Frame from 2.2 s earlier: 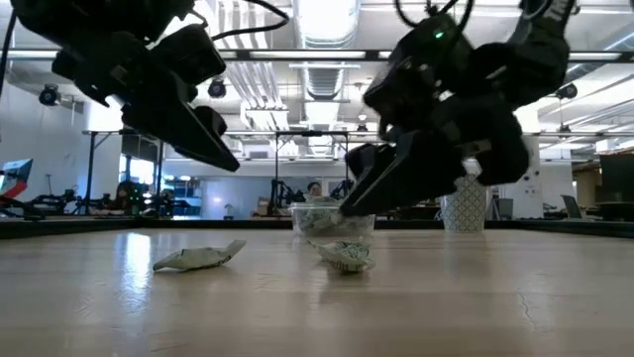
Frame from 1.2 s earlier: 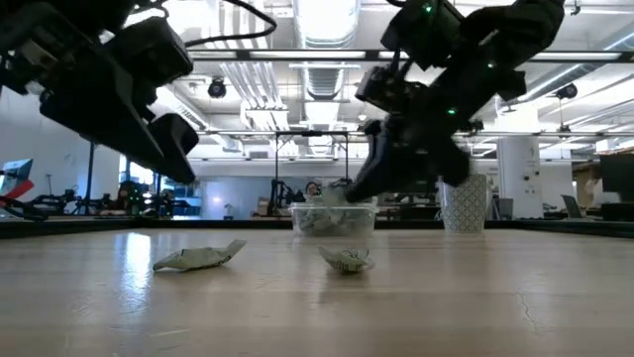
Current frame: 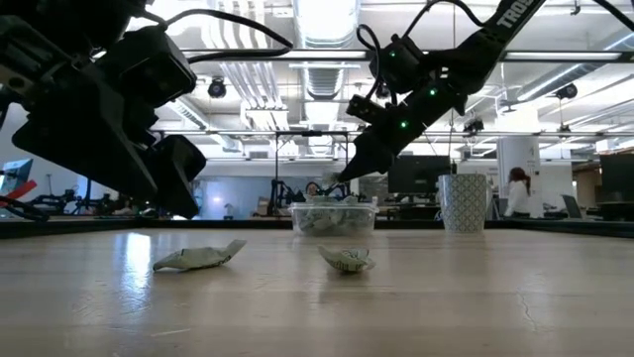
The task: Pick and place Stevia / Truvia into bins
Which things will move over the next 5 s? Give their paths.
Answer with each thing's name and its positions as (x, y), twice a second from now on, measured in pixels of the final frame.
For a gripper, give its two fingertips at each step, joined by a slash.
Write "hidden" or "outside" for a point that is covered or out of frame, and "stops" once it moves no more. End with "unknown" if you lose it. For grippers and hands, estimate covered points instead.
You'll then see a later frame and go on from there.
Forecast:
crumpled green-white sweetener packet: (330, 180) (331, 201) stops
flattish green-white sweetener packet: (199, 257) (201, 257) (216, 259) (232, 249) (280, 207) hidden (322, 194) stops
curled green-white sweetener packet: (347, 260) (347, 260) (347, 260) (347, 260) (347, 260) (347, 260) (347, 260) (347, 260) (347, 260) (353, 258) (335, 222)
robot's left gripper: (189, 213)/(152, 198) (201, 209)/(164, 193) (231, 268)/(193, 274) (231, 262)/(217, 267) (279, 207)/(278, 209) (321, 165)/(322, 166) (322, 170)/(324, 172) (314, 159)/(315, 160) (255, 124)/(245, 115) (215, 134)/(202, 122) (214, 136)/(202, 125)
robot's right gripper: (341, 180)/(342, 180) (339, 168)/(340, 167) (374, 163)/(371, 163) (411, 174)/(404, 175) (459, 180)/(443, 185) (451, 167)/(435, 172) (449, 168)/(434, 172) (415, 152)/(399, 156) (355, 209)/(336, 211) (364, 265)/(340, 264) (340, 233)/(337, 233)

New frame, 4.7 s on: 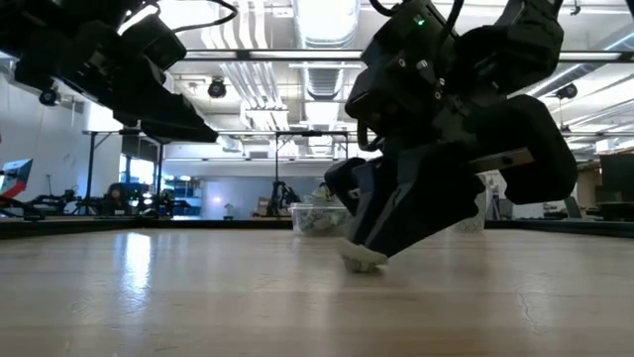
curled green-white sweetener packet: (361, 256) (312, 192) (325, 169) (324, 181) (323, 190) stops
robot's left gripper: (214, 136)/(201, 125) (214, 137)/(201, 126) (215, 137)/(204, 127) (229, 158)/(219, 152) (242, 134)/(234, 125) (272, 106)/(268, 101) (216, 90)/(208, 82) (192, 82)/(178, 70) (173, 82)/(154, 68) (151, 77)/(126, 62) (151, 80)/(128, 66)
robot's right gripper: (366, 261)/(353, 261) (315, 195)/(315, 194) (328, 168)/(328, 167) (327, 188)/(330, 187) (323, 149)/(330, 150) (382, 56)/(373, 64) (468, 38)/(456, 47) (497, 55)/(484, 65) (528, 63)/(509, 74) (557, 47)/(532, 60) (540, 64)/(521, 76)

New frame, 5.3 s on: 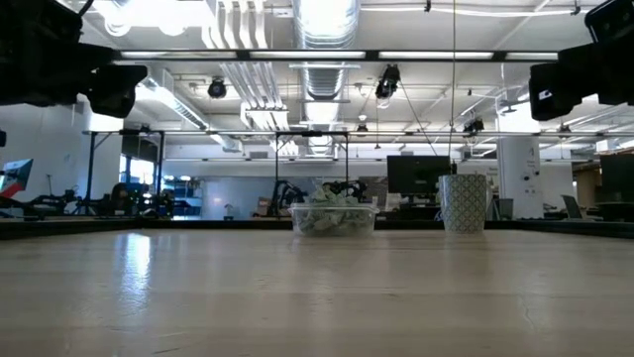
robot's left gripper: (145, 87)/(118, 74) (142, 81)/(114, 70) (143, 78)/(115, 69) (144, 87)/(115, 77) (145, 95)/(116, 86) stops
robot's right gripper: (556, 63)/(533, 74) (550, 76)/(531, 85) (535, 69)/(518, 75) stops

